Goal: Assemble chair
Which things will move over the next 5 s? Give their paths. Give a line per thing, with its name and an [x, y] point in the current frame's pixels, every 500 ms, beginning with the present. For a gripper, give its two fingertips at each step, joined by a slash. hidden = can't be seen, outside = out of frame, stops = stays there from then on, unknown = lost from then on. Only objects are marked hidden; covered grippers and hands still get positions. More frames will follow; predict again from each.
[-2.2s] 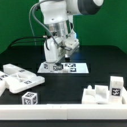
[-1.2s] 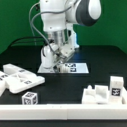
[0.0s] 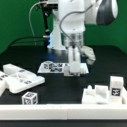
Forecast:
white chair leg: [75, 71] [76, 72] stops
gripper: [75, 72]/[75, 75] [76, 72]/[80, 75] [75, 73]/[82, 74] [73, 73]/[82, 74] [68, 69]/[84, 70] [67, 67]/[83, 69] [63, 67]/[79, 69] [61, 69]/[78, 71] [64, 73]/[81, 73] [63, 71]/[80, 72] [63, 73]/[79, 75]

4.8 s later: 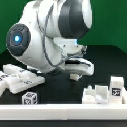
white chair leg: [76, 74] [75, 72] [74, 70] [74, 68] [79, 63] [83, 59] [85, 61] [86, 68] [87, 71] [86, 77] [88, 82]
gripper: [63, 72]/[79, 73] [65, 74]/[80, 76] [68, 75]/[76, 76] [68, 67]/[76, 67] [70, 58]/[79, 57] [68, 52]/[78, 51] [80, 52]/[91, 51] [81, 58]/[92, 58] [80, 59]/[91, 59] [81, 68]/[92, 68] [83, 70]/[94, 71]

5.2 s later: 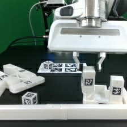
white chair leg: [89, 83] [90, 85] [91, 85] [92, 85] [92, 85] [92, 85] [92, 85] [92, 85] [93, 86] [93, 86] [92, 86]
gripper: [83, 71]/[95, 71] [85, 74]/[96, 74] [87, 74]/[99, 75] [88, 74]/[99, 74] [82, 72]/[107, 73] [84, 73]/[110, 73] [82, 76]/[104, 76] [87, 76]/[99, 77] [90, 76]/[97, 79] [88, 76]/[100, 81] [82, 76]/[105, 80]

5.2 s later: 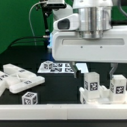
white chair leg: [92, 86] [93, 86] [93, 88] [93, 88] [93, 88] [93, 89] [91, 88] [91, 89] [92, 89] [93, 89] [93, 89]
white chair seat: [103, 96] [104, 96] [105, 97] stops
white chair leg: [118, 88] [118, 88] [119, 90] [120, 90] [120, 90] [120, 90] [119, 90] [120, 90] stops
gripper: [81, 77]/[106, 79] [85, 79]/[102, 79] [88, 79]/[97, 82] [90, 79]/[92, 83] [89, 77]/[102, 84] [82, 79]/[106, 82] [79, 83]/[101, 84] [87, 83]/[97, 85] [93, 83]/[95, 87] [92, 80]/[101, 88] [84, 82]/[106, 87]

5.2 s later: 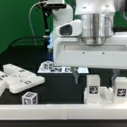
gripper: [82, 83]/[109, 85] [89, 84]/[100, 86] [92, 84]/[96, 87] [94, 83]/[95, 88] [88, 81]/[106, 88] [83, 85]/[109, 88] [90, 85]/[100, 87] [93, 85]/[96, 89] [91, 84]/[99, 89] [83, 84]/[105, 89] [82, 86]/[104, 88]

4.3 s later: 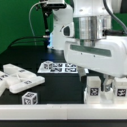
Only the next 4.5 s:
gripper: [86, 83]/[104, 89] [81, 86]/[107, 88] [87, 86]/[98, 88] [90, 85]/[96, 89] [94, 85]/[94, 90] [87, 83]/[103, 90] [82, 84]/[107, 87] [88, 85]/[100, 87] [91, 84]/[96, 87] [93, 84]/[93, 88]

